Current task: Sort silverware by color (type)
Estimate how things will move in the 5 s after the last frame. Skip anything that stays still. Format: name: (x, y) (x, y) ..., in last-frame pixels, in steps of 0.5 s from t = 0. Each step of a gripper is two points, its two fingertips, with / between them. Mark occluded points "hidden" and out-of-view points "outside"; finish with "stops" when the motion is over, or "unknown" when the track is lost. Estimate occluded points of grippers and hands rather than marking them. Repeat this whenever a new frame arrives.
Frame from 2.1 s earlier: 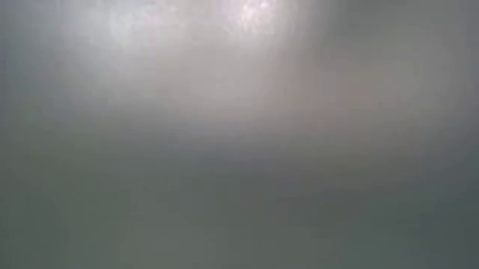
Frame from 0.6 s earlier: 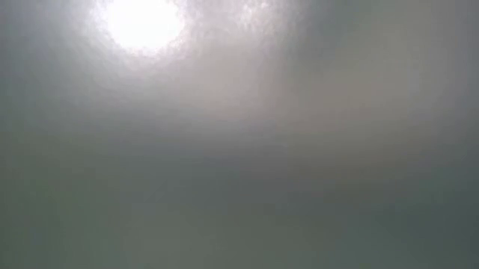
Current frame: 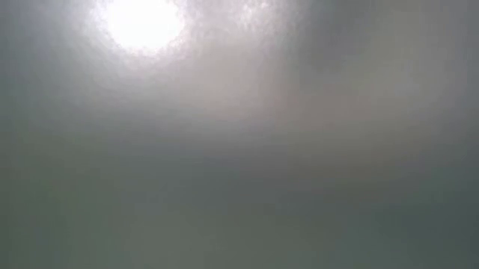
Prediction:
robot's left gripper: outside (99, 52)/(93, 45) (116, 23)/(113, 15) (101, 24)/(97, 17) (101, 28)/(97, 22) (130, 51)/(133, 46) (128, 42)/(135, 33) (133, 25)/(141, 16) (137, 19)/(139, 16) (136, 14)/(138, 11) outside
robot's right gripper: (281, 107)/(282, 107) (281, 108)/(281, 108) (238, 132)/(237, 131) (221, 176)/(220, 174) (222, 193)/(221, 191) (216, 132)/(217, 132) (183, 74)/(184, 74) (173, 57)/(174, 56) (173, 53)/(174, 53) (187, 66)/(190, 60) (248, 59)/(251, 61)

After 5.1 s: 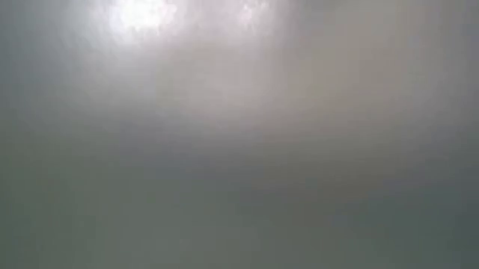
robot's left gripper: outside outside outside outside (18, 56)/outside (25, 58)/outside (32, 59)/(5, 41) (63, 61)/(51, 48) (62, 75)/(49, 67) (48, 81)/(35, 77) (48, 127)/(40, 134)
robot's right gripper: (254, 57)/(257, 59) (259, 64)/(262, 66) (260, 64)/(262, 66) (276, 76)/(278, 77) (270, 156)/(267, 152) (266, 168)/(263, 166) (265, 194)/(261, 191) (252, 153)/(252, 153) (281, 89)/(279, 91) (311, 141)/(308, 144) (304, 114)/(292, 129)

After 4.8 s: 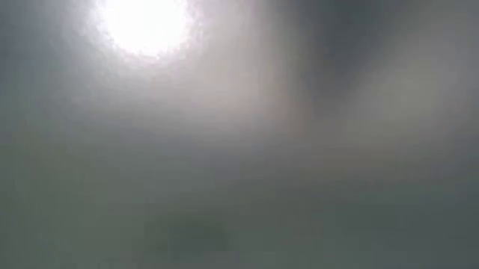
robot's left gripper: (50, 98)/(40, 100) (59, 157)/(56, 166) (81, 151)/(81, 157) (80, 170)/(81, 176) (85, 168)/(86, 169) (121, 102)/(121, 100) outside outside (5, 71)/outside (67, 63)/(48, 61) (97, 63)/(82, 64)
robot's right gripper: (306, 123)/(295, 135) (308, 124)/(297, 135) (312, 131)/(300, 139) (311, 131)/(300, 139) (311, 131)/(300, 139) (318, 134)/(307, 142) (322, 137)/(311, 144) (317, 103)/(308, 110) (353, 118)/(348, 117) (370, 149)/(374, 148) (375, 169)/(384, 166)

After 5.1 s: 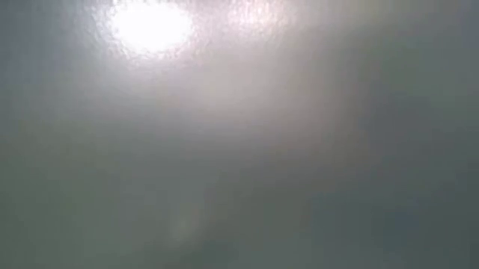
robot's left gripper: (99, 64)/(84, 65) (101, 66)/(86, 69) (125, 59)/(118, 64) (175, 45)/(183, 46) (194, 43)/(209, 37) (228, 46)/(235, 30) (233, 50)/(241, 38) (229, 49)/(237, 40) (241, 34)/(243, 28) (244, 28)/(244, 26) (244, 27)/(245, 25)
robot's right gripper: (374, 170)/(382, 168) (383, 186)/(391, 183) (374, 176)/(375, 175) (316, 122)/(316, 122) (259, 70)/(260, 71) (243, 78)/(244, 79) (241, 73)/(241, 74) (241, 62)/(241, 64) (238, 53)/(238, 54) stops

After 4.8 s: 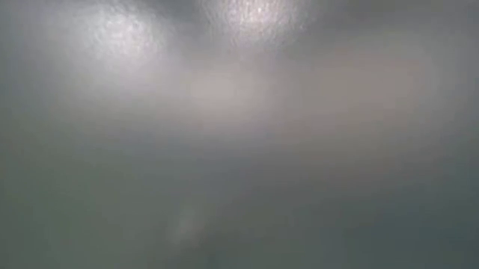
robot's left gripper: (244, 28)/(244, 26) (244, 27)/(245, 25) (245, 23)/(245, 21) (238, 0)/outside (238, 9)/outside outside outside outside outside outside outside
robot's right gripper: (238, 51)/(238, 52) (238, 51)/(238, 53) (239, 45)/(240, 54) (303, 13)/(300, 33) (358, 88)/(357, 98) (426, 158)/(417, 157) (426, 159)/(413, 156) (419, 167)/(407, 164) (421, 177)/(409, 175) (423, 187)/(421, 186) (335, 136)/(335, 136)

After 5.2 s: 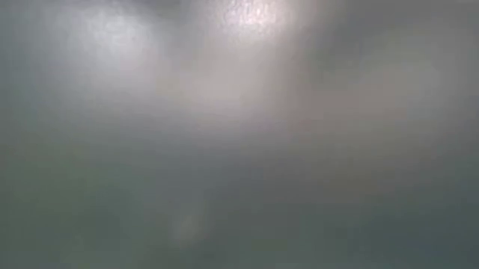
robot's left gripper: (199, 5)/outside (195, 28)/(196, 17) (201, 31)/(199, 20) (201, 34)/(198, 20) (200, 34)/(197, 20) (204, 23)/(201, 9) (208, 20)/(207, 18) (202, 16)/(202, 14) outside outside (69, 20)/outside
robot's right gripper: (284, 93)/(284, 93) (213, 55)/(214, 56) (188, 48)/(188, 49) (193, 50)/(193, 51) (197, 53)/(197, 54) (193, 59)/(193, 60) (191, 49)/(191, 50) (203, 50)/(204, 56) (227, 55)/(226, 62) stops

